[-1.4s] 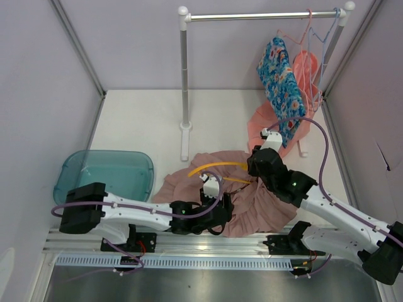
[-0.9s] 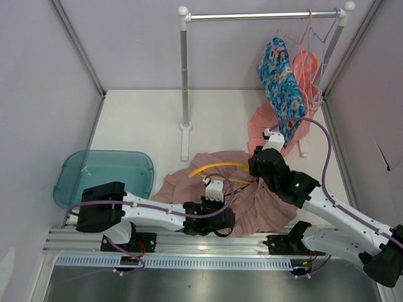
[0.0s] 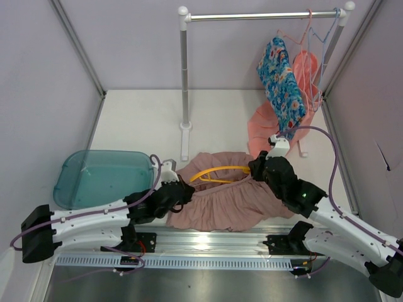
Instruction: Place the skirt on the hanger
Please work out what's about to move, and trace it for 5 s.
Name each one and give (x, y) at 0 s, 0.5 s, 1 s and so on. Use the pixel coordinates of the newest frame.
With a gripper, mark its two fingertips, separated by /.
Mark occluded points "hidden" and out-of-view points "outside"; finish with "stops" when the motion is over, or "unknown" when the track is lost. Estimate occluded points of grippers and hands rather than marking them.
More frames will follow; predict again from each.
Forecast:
dusty pink skirt: (227, 194) (226, 193) (224, 192) (223, 191) (223, 192) (224, 195) (218, 197) (216, 199) (214, 201) (211, 194) (209, 155)
yellow plastic hanger: (224, 174) (223, 174) (221, 174) (221, 174) (221, 174) (222, 176) (224, 177) (226, 176) (228, 175) (226, 160) (218, 114)
robot's left gripper: (193, 188)/(193, 188) (188, 184)/(188, 184) (186, 180)/(186, 180) (186, 176)/(186, 176) (198, 169)/(198, 169) (217, 172)/(217, 172) (210, 162)/(221, 170) (211, 166)/(219, 177) (219, 175)/(220, 177) (218, 171)/(219, 173) (198, 136)/(200, 137)
robot's right gripper: (251, 163)/(253, 163) (251, 163)/(253, 163) (250, 163)/(252, 163) (250, 162)/(252, 162) (249, 167)/(251, 167) (236, 165)/(238, 165) (233, 164)/(235, 164) (233, 162)/(235, 161) (235, 161)/(237, 160) (225, 155)/(248, 151) (255, 148)/(279, 149)

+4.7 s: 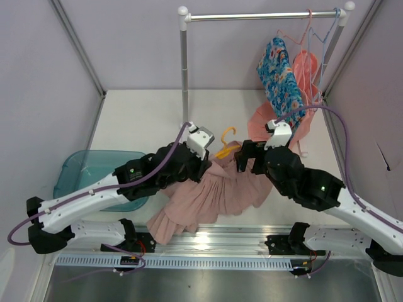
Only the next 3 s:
dusty pink skirt: (210, 191) (208, 122) (204, 79) (207, 76) (207, 75) (203, 78) (201, 80)
yellow plastic hanger: (225, 153) (211, 77) (202, 31) (204, 32) stops
robot's left gripper: (209, 161)/(210, 162) (191, 92)/(193, 93) (194, 45)/(196, 45) (195, 38)/(197, 38) (202, 51)/(207, 51) (173, 68)/(195, 71) (164, 144)/(182, 149)
robot's right gripper: (236, 153)/(261, 150) (262, 145)/(286, 147) (262, 150)/(287, 151) (266, 151)/(290, 152) (267, 152)/(292, 154) (261, 155)/(286, 154) (249, 162)/(272, 160)

